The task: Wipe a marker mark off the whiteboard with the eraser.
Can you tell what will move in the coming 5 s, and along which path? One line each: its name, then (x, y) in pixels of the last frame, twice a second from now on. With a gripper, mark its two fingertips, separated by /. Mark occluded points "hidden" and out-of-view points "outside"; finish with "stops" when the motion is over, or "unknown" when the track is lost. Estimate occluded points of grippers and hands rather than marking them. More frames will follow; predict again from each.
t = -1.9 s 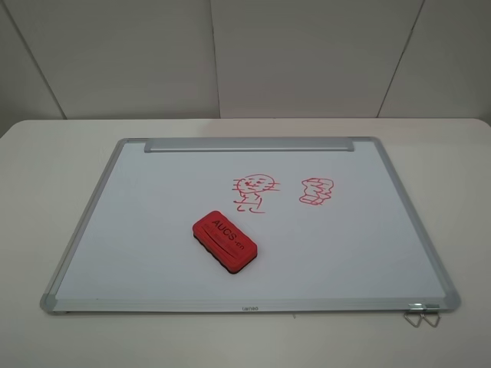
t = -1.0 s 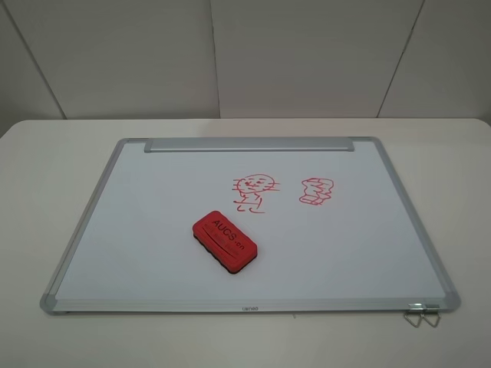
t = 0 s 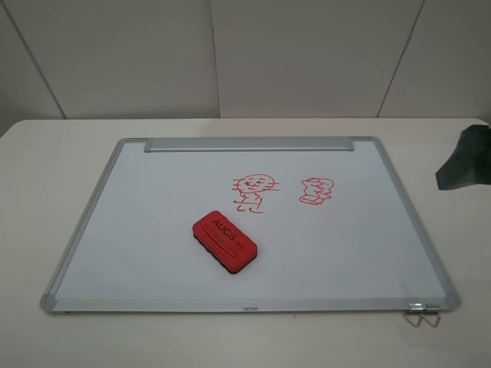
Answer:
red whiteboard eraser: (225, 241) (225, 241) (225, 241) (225, 241) (225, 241) (227, 241) (230, 241) (235, 239) (227, 203) (222, 186) (224, 192)
black robot gripper: outside outside (224, 224)/(280, 204) (207, 244)/(260, 220) (203, 246)/(253, 218) (207, 250)/(255, 221) (211, 251)/(252, 225) (218, 248)/(249, 228) (210, 211)/(241, 195) (205, 193)/(236, 179) (207, 199)/(239, 186)

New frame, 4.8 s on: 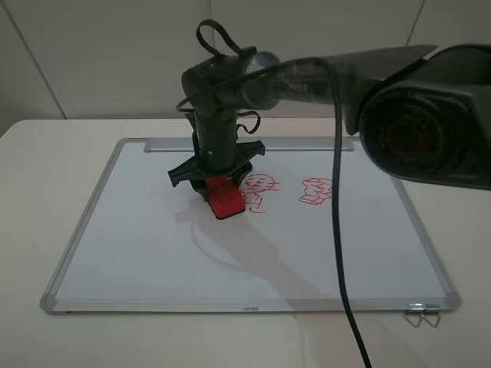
red whiteboard eraser: (222, 192) (228, 190) (265, 175) (278, 169) (234, 199) (212, 215) (232, 204) (244, 196) (235, 200) (226, 204) (237, 195)
black robot gripper: (206, 200)/(238, 186) (211, 197)/(243, 184) (249, 182)/(279, 169) (262, 177)/(290, 164) (218, 208)/(247, 191) (196, 225)/(226, 205) (216, 213)/(247, 194) (227, 205)/(258, 188) (219, 209)/(249, 191) (210, 215)/(239, 195) (219, 204)/(252, 186)

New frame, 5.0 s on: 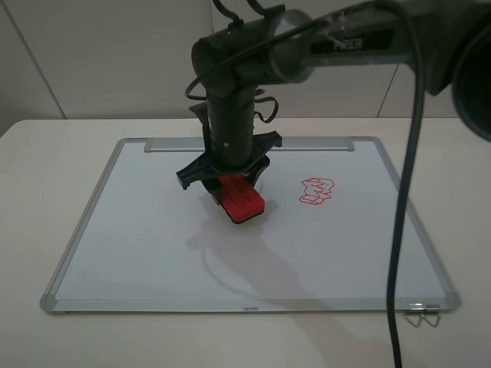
red whiteboard eraser: (237, 195) (327, 214) (371, 242) (391, 256) stops
black robot gripper: (219, 204)/(252, 186) (306, 217)/(345, 209) (349, 245)/(390, 239) (368, 259)/(410, 254) (368, 261)/(414, 256) (366, 240)/(420, 239) outside outside outside outside outside

